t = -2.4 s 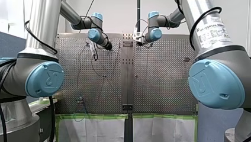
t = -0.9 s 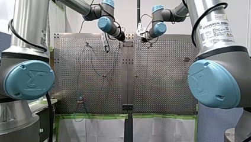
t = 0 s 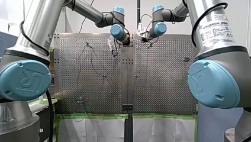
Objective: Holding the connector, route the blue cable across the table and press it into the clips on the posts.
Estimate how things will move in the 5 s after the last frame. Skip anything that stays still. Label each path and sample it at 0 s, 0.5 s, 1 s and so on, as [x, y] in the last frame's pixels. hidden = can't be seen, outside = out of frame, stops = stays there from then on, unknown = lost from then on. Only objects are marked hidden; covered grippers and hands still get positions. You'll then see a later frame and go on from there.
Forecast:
robot's left gripper: [128, 42] [128, 41] [129, 45] [129, 39] [128, 41] [126, 43] [127, 47] [128, 56] [128, 67] [128, 78] [130, 78]
robot's right gripper: [143, 40] [143, 40] [143, 40] [143, 40] [143, 40] [142, 42] [142, 50] [145, 59] [148, 65] [148, 70] [149, 74]

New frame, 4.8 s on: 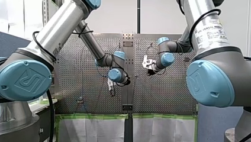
robot's left gripper: [129, 81] [130, 78] [130, 77] [129, 80] [130, 75] [130, 77] [130, 77] [130, 75] [136, 75] [145, 70] [145, 75]
robot's right gripper: [149, 73] [151, 75] [153, 77] [156, 77] [158, 76] [158, 76] [158, 76] [157, 76] [158, 76] [160, 75] [162, 72]

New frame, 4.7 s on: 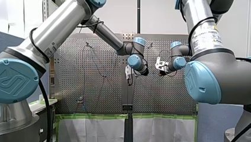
blue cable with connector: [109, 71] [110, 71] [110, 71] [110, 71] [110, 71] [110, 71] [110, 70] [110, 70] [111, 69] [112, 66] [112, 65]
robot's left gripper: [147, 71] [145, 77] [147, 70] [148, 74] [148, 71] [148, 77] [146, 76] [147, 75] [146, 63] [146, 52] [147, 47]
robot's right gripper: [160, 73] [162, 72] [161, 72] [161, 72] [161, 72] [161, 72] [161, 72] [160, 70] [160, 59] [162, 46] [162, 43]

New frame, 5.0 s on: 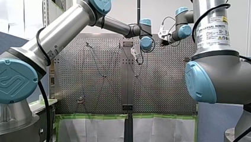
robot's left gripper: [147, 47] [146, 47] [144, 51] [145, 52] [145, 53] [151, 53] [148, 46] [143, 38] [139, 33] [138, 45] [137, 51]

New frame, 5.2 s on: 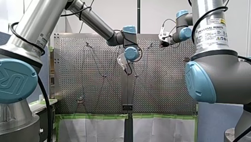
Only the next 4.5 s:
robot's left gripper: [136, 53] [134, 58] [131, 64] [128, 69] [124, 73] [120, 76] stops

